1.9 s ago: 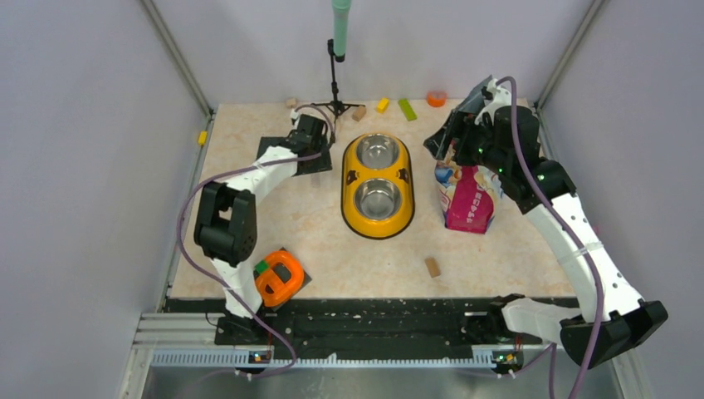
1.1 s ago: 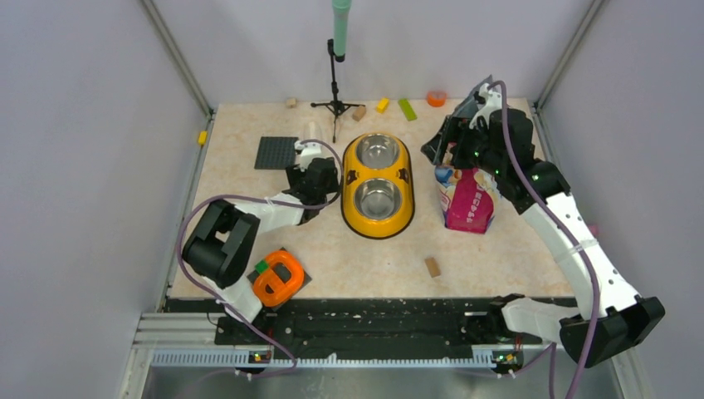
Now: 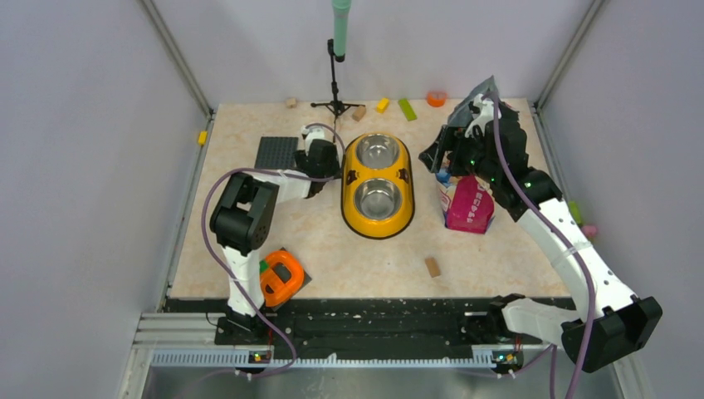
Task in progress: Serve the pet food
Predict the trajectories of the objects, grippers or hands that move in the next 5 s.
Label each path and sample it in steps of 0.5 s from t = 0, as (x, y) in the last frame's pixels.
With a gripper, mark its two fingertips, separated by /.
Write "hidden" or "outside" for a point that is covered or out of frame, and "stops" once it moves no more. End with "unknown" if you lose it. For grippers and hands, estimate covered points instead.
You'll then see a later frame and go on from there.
clear plastic scoop: (312, 150) hidden hidden hidden hidden (309, 173) (329, 180) (309, 175) (313, 183) (317, 191) (318, 193)
left gripper: (300, 162)/(334, 165) (300, 165)/(332, 167) (300, 168)/(329, 168) (300, 171)/(326, 170) (300, 174)/(320, 174) (300, 185)/(316, 185) (315, 188)/(327, 194) (300, 188)/(316, 188) (297, 196)/(323, 193) (293, 203)/(330, 199) (295, 217)/(333, 212)
right gripper: (420, 157)/(432, 172) (419, 156)/(431, 172) (418, 156)/(430, 171) (417, 155)/(429, 171) (416, 146)/(429, 161) (415, 140)/(429, 155) (396, 144)/(412, 157) (393, 147)/(409, 158) (401, 167)/(417, 179) (410, 187)/(425, 200) (413, 196)/(428, 211)

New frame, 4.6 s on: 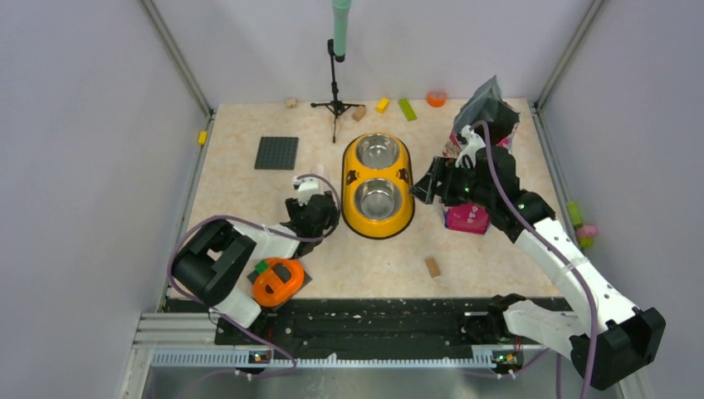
clear plastic scoop: (318, 193) (318, 193) (320, 183) (337, 163) (366, 151) (380, 143) (395, 135) (398, 132) (402, 130) (388, 144) (364, 143)
pink pet food bag: (475, 161) (475, 161) (475, 161) (475, 161) (471, 162) (460, 165) (449, 168) (482, 170) (526, 171) (455, 187) (439, 188)
left gripper: (293, 205)/(331, 201) (296, 219)/(333, 215) (305, 213)/(328, 211) (322, 188)/(335, 191) (344, 168)/(352, 175) (353, 158)/(360, 165) (363, 148)/(368, 155) (365, 144)/(370, 152) (370, 141)/(374, 149) (362, 151)/(367, 159) (341, 153)/(345, 161)
right gripper: (411, 191)/(427, 204) (413, 198)/(429, 212) (414, 191)/(430, 205) (444, 158)/(455, 170) (486, 124)/(490, 131) (477, 127)/(481, 134) (468, 130)/(472, 136) (497, 125)/(500, 131) (528, 120)/(532, 126) (432, 151)/(436, 157) (411, 159)/(415, 164)

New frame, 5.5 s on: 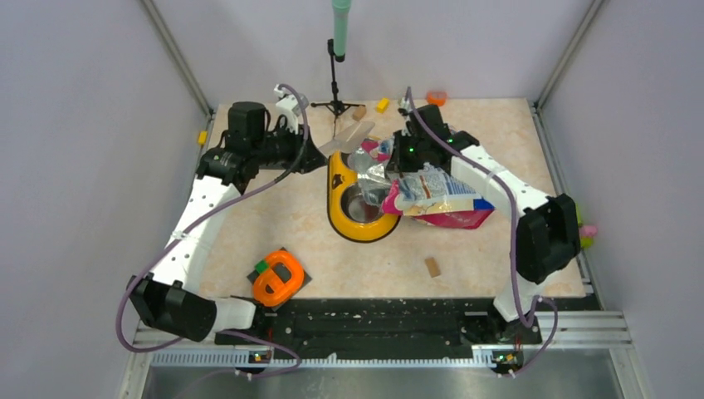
clear plastic scoop: (342, 141) (351, 160) (369, 203) (376, 212) (380, 216) (384, 219) (397, 212) (412, 204) (413, 201) (408, 198) (404, 197)
pink pet food bag: (425, 188) (430, 188) (434, 192) (437, 192) (439, 191) (442, 190) (446, 187) (450, 184) stops
left gripper: (321, 154)/(326, 162) (331, 169)/(334, 177) (345, 217)/(351, 224) (354, 227)/(361, 234) (362, 230)/(370, 236) (369, 232)/(378, 239) (383, 225)/(392, 230) (398, 215)/(407, 220) (400, 213)/(408, 218) (391, 207)/(397, 215) (383, 206)/(388, 215)
right gripper: (392, 166)/(396, 172) (403, 186)/(407, 191) (412, 189)/(417, 194) (415, 186)/(420, 191) (418, 182)/(422, 188) (420, 179)/(424, 185) (427, 176)/(431, 182) (434, 173)/(439, 179) (436, 176)/(440, 181) stops

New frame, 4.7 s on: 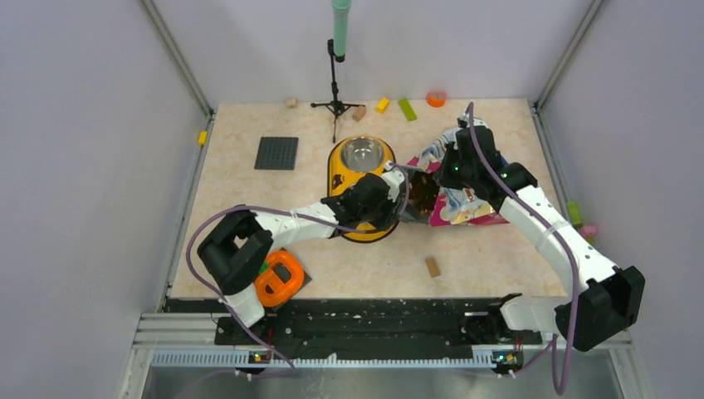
clear plastic scoop: (406, 197) (404, 199) (401, 202) (384, 204) (364, 210) (360, 214) (356, 215) (354, 215) (352, 213) (354, 212) (374, 216)
left gripper: (387, 205)/(393, 214) (380, 210)/(386, 218) (373, 216)/(379, 224) (357, 219)/(363, 227) (339, 227)/(347, 233) (335, 231)/(345, 237) (332, 226)/(345, 231) (333, 225)/(350, 231) (330, 219)/(349, 226) (332, 217)/(348, 225) (347, 229)/(355, 236)

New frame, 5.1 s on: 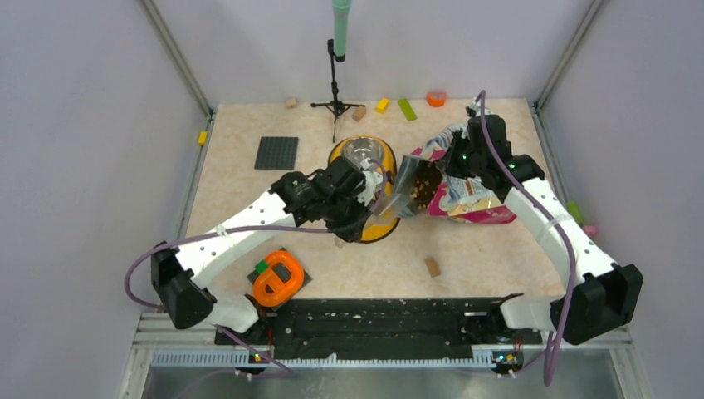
clear plastic scoop: (376, 216) (401, 209) (405, 206) (415, 203) (422, 196) (423, 194) (420, 193) (413, 193) (405, 198) (387, 193) (369, 187)
left gripper: (349, 230)/(356, 237) (377, 221)/(386, 228) (390, 217)/(400, 223) (400, 214)/(410, 219) (409, 211)/(419, 215) (409, 207)/(418, 212) (404, 203)/(411, 211) (391, 205)/(398, 213) (378, 212)/(385, 219) (361, 210)/(367, 217) (345, 207)/(352, 213)

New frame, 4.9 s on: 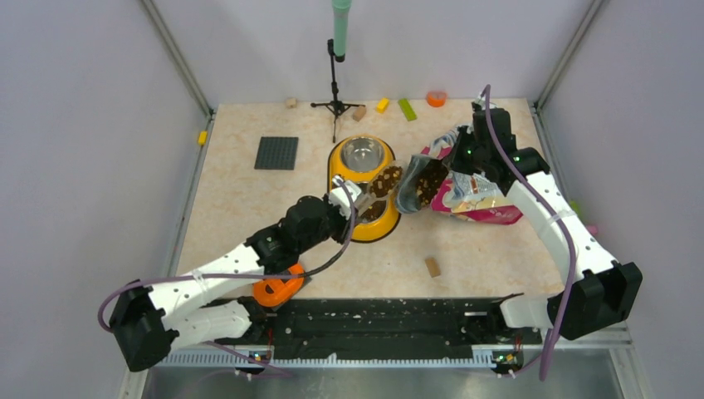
clear plastic scoop: (374, 190) (356, 182) (354, 170) (356, 166) (357, 165) (358, 164) (355, 162) (363, 178) (389, 217) (399, 216) (408, 209)
left gripper: (348, 208)/(354, 215) (336, 203)/(345, 209) (336, 185)/(348, 190) (337, 179)/(352, 178) (341, 178)/(356, 172) (344, 176)/(360, 169) (342, 175)/(358, 167) (343, 193)/(357, 189) (355, 225)/(361, 233) (371, 224)/(379, 231) (388, 218)/(397, 224)

